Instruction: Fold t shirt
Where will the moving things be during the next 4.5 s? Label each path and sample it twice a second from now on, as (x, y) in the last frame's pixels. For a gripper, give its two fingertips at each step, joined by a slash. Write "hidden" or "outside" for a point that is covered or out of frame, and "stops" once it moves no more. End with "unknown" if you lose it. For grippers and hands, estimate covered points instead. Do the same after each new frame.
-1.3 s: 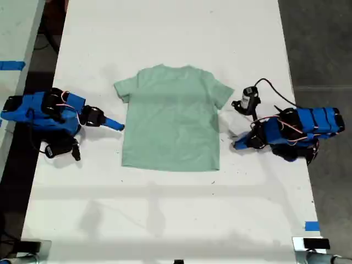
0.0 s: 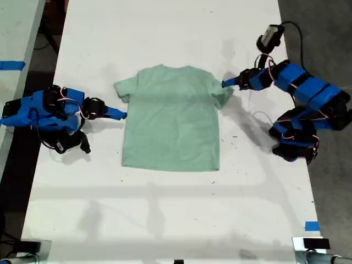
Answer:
robot's left gripper: (123, 119)/(125, 118) (123, 119)/(124, 118) (122, 119)/(124, 118) (122, 119)/(123, 119) (122, 120)/(123, 119) (121, 105)/(121, 105) (121, 103)/(121, 103) (118, 95)/(118, 95) stops
robot's right gripper: (241, 86)/(229, 83) (235, 90)/(230, 89) (227, 78)/(226, 78) (189, 89)/(184, 89) (212, 88)/(207, 88) (233, 134)/(233, 134) (236, 130)/(235, 130) (237, 124)/(237, 124) stops

